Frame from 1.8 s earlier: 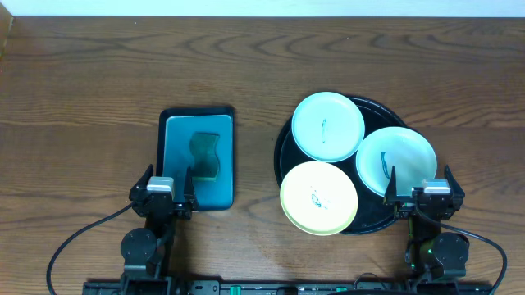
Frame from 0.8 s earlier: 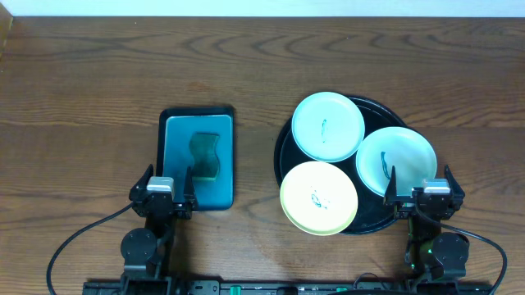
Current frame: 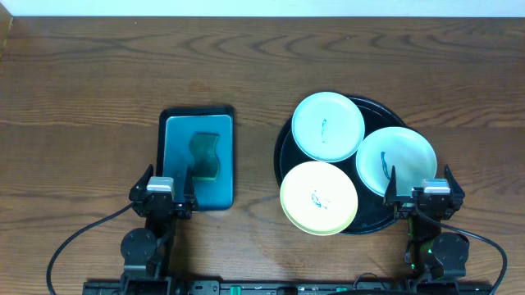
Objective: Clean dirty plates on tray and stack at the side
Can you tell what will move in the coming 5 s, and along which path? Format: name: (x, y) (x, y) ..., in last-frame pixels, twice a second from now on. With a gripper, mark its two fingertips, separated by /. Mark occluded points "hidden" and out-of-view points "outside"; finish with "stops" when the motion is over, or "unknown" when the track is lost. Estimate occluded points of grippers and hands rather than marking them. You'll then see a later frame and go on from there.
left gripper: (151, 165)/(189, 166) (151, 165)/(189, 166) (151, 165)/(189, 166) (151, 165)/(189, 166) (151, 165)/(189, 166) (151, 167)/(189, 168) (149, 167)/(188, 168) (153, 174)/(190, 174) (158, 179)/(194, 178) (160, 178)/(196, 175) (162, 176)/(197, 171)
right gripper: (393, 166)/(446, 166) (393, 166)/(446, 166) (393, 166)/(446, 166) (393, 166)/(446, 166) (393, 166)/(446, 166) (393, 166)/(446, 166) (392, 166)/(444, 166) (386, 170)/(434, 172) (374, 173)/(412, 178) (362, 179)/(391, 184) (352, 186)/(373, 189)

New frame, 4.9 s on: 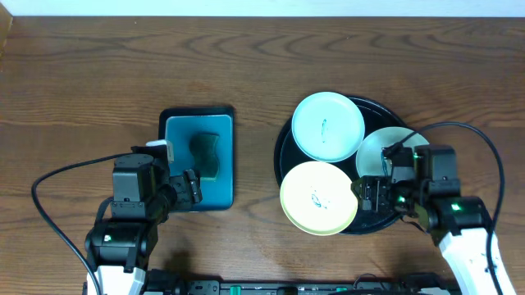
left gripper: (162, 176)/(197, 171) (165, 169)/(199, 164) (169, 157)/(202, 152) (180, 152)/(213, 151) (183, 152)/(212, 152) (186, 152)/(212, 152) (186, 152)/(212, 152) (186, 151)/(213, 151) (189, 152)/(215, 154) stops
right gripper: (353, 185)/(376, 188) (350, 190)/(368, 190) (347, 193)/(362, 192) (349, 193)/(358, 192) stops

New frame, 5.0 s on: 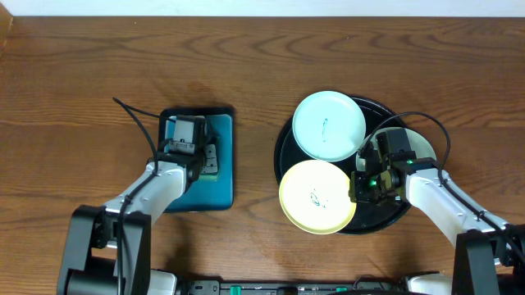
green and yellow sponge: (204, 156) (206, 156) (209, 156) (211, 158) (224, 157) (236, 157) (243, 163) (251, 164) (252, 162) (250, 161) (246, 162)
rectangular tray of blue water: (196, 158) (196, 158) (196, 158) (197, 158) (207, 157) (217, 157) (223, 158) (229, 160) stops
left gripper: (193, 153)/(215, 155) (196, 154)/(214, 155) (199, 154)/(213, 155) (203, 156)/(214, 157) (215, 155)/(226, 157) (227, 155)/(239, 158) (235, 160)/(246, 164) (244, 161)/(255, 166) (244, 158)/(256, 163) (243, 158)/(254, 163) (239, 159)/(250, 164)

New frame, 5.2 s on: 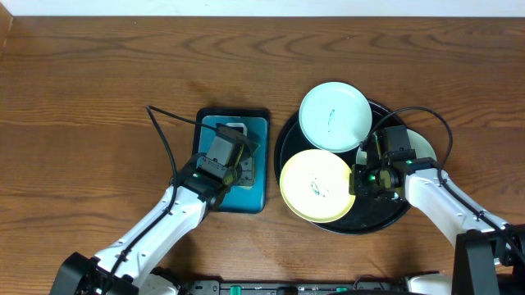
green and yellow sponge: (244, 162) (234, 152) (224, 141) (216, 133) (217, 134) (217, 134) (217, 135) (223, 143) (233, 156) (252, 164) (259, 163)
left gripper: (238, 160)/(249, 164) (228, 149)/(236, 153) (217, 138)/(224, 142) (209, 129)/(214, 133) (211, 129)/(216, 133) (212, 129)/(217, 134) (212, 130)/(217, 134) (218, 139)/(225, 143) (228, 154)/(238, 158) (247, 161)/(257, 166) (253, 160)/(263, 165)

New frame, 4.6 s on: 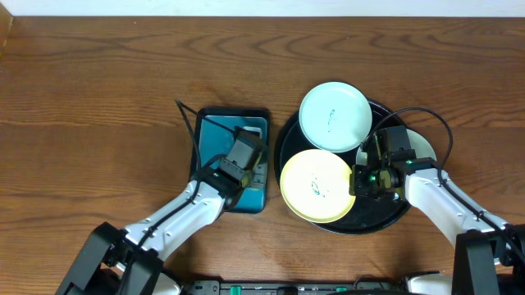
green and yellow sponge: (256, 165) (260, 162) (281, 170) (302, 177) (323, 184) (323, 179) (315, 173) (321, 180) (297, 168) (255, 158) (237, 159)
left gripper: (251, 162)/(261, 167) (253, 160)/(263, 165) (276, 167)/(285, 172) (298, 173)/(307, 180) (320, 180)/(329, 188) (319, 175)/(328, 182) (311, 170)/(320, 177) (316, 175)/(325, 183) (293, 164)/(302, 171) (251, 154)/(262, 159) (234, 154)/(245, 159)

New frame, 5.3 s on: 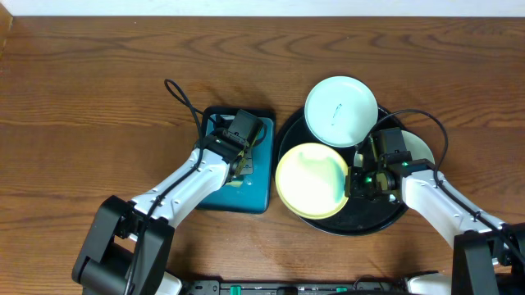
yellow plate: (313, 180) (314, 177) (336, 157) (342, 150) (339, 145) (337, 140) (344, 133) (391, 116) (486, 148) (472, 145) (459, 143)
right gripper: (345, 185)/(349, 184) (348, 178)/(353, 178) (363, 171)/(368, 171) (361, 168)/(367, 168) (359, 162)/(364, 162) (356, 157)/(361, 156) (364, 151)/(368, 150) (409, 143)/(413, 146) (490, 172)/(493, 175) (468, 162)/(475, 168) (447, 152)/(458, 161)

